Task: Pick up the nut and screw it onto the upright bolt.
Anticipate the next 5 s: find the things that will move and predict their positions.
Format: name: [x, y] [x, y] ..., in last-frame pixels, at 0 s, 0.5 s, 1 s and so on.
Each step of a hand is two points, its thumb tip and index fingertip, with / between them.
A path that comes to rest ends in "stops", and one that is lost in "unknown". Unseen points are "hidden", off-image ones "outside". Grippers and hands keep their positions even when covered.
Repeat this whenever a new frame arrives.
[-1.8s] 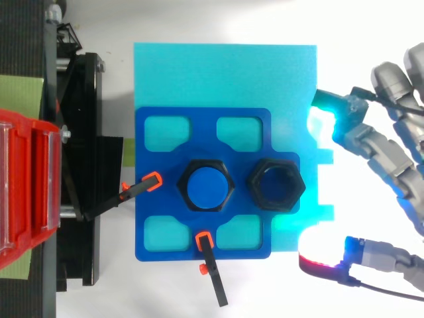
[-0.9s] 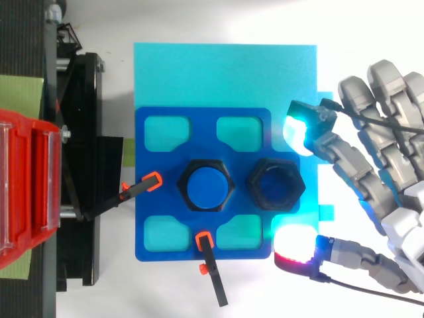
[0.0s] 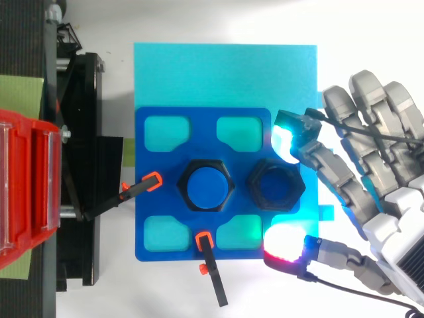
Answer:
five-fingered robot hand: [276, 238]/[282, 144] [276, 241]/[280, 147] [277, 239]/[280, 147] [279, 235]/[281, 146] [279, 229]/[282, 145] [279, 225]/[281, 145] [278, 222]/[279, 145] [277, 220]/[277, 146] [276, 220]/[277, 147] [275, 226]/[281, 155] [279, 229]/[285, 155]

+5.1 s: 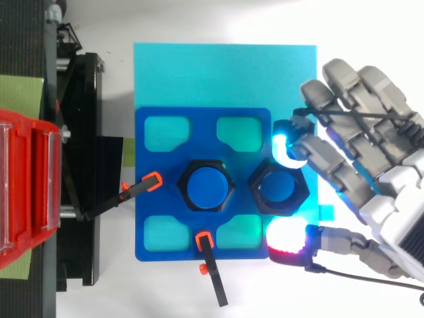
black hexagonal nut: [279, 187] [292, 170] [243, 196] [198, 233] [205, 220] [211, 207] [213, 197] [213, 190] [212, 183] [210, 189] [211, 195]
five-fingered robot hand: [280, 229]/[286, 154] [294, 215]/[301, 130] [260, 244]/[246, 145] [230, 280]/[190, 180] [235, 264]/[194, 171] [240, 247]/[198, 161] [242, 236]/[200, 154] [240, 228]/[199, 147] [239, 220]/[198, 140] [238, 225]/[196, 146] [237, 230]/[195, 152]

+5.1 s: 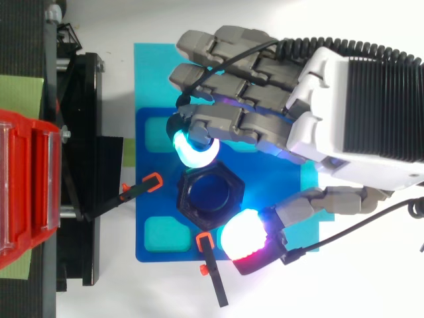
black hexagonal nut: [211, 195] [212, 193] [213, 190] [212, 189] [211, 187] [210, 186] [210, 186] [210, 186] [210, 186] [212, 190] [211, 191]
five-fingered robot hand: [237, 231]/[195, 153] [238, 227]/[197, 150] [239, 223]/[197, 148] [239, 219]/[193, 142] [239, 215]/[187, 136] [238, 210]/[181, 129] [236, 240]/[155, 144] [238, 281]/[144, 178] [231, 279]/[147, 185] [231, 270]/[157, 183] [234, 250]/[168, 167]

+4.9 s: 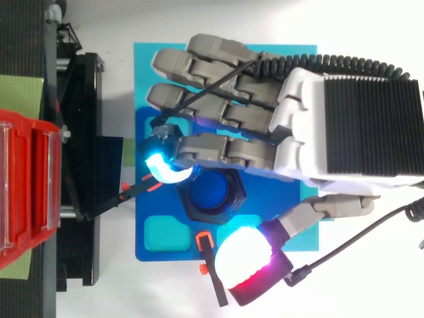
five-fingered robot hand: [233, 254]/[166, 170] [237, 233]/[176, 152] [237, 222]/[182, 144] [238, 215]/[196, 146] [238, 210]/[193, 140] [238, 219]/[168, 137] [237, 244]/[151, 152] [239, 241]/[166, 155] [241, 233]/[184, 155] [243, 210]/[209, 143] [244, 208]/[198, 138]

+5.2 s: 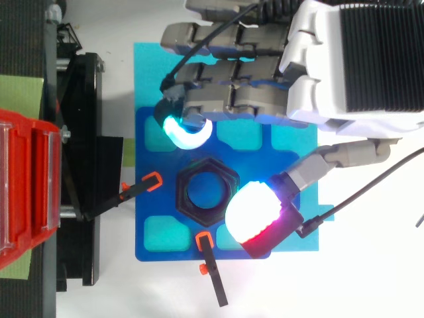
five-fingered robot hand: [244, 210]/[185, 135] [244, 219]/[154, 133] [226, 256]/[147, 180] [224, 260]/[154, 189] [223, 241]/[166, 170] [227, 219]/[181, 152] [230, 201]/[176, 132] [234, 184]/[171, 111] [236, 173]/[164, 98] [229, 189]/[148, 115] [225, 233]/[162, 160]

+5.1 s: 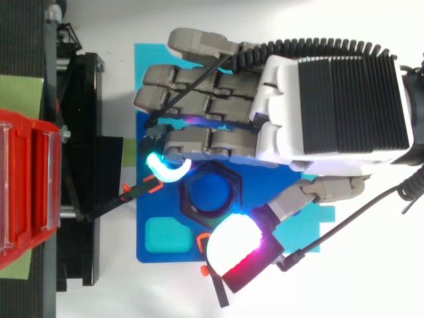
five-fingered robot hand: [225, 242]/[167, 171] [225, 230]/[174, 162] [231, 205]/[201, 144] [239, 199]/[176, 131] [241, 225]/[160, 150] [235, 241]/[160, 167] [232, 248]/[164, 175] [234, 236]/[172, 166] [237, 218]/[187, 153] [242, 195]/[203, 134] [244, 202]/[180, 135]

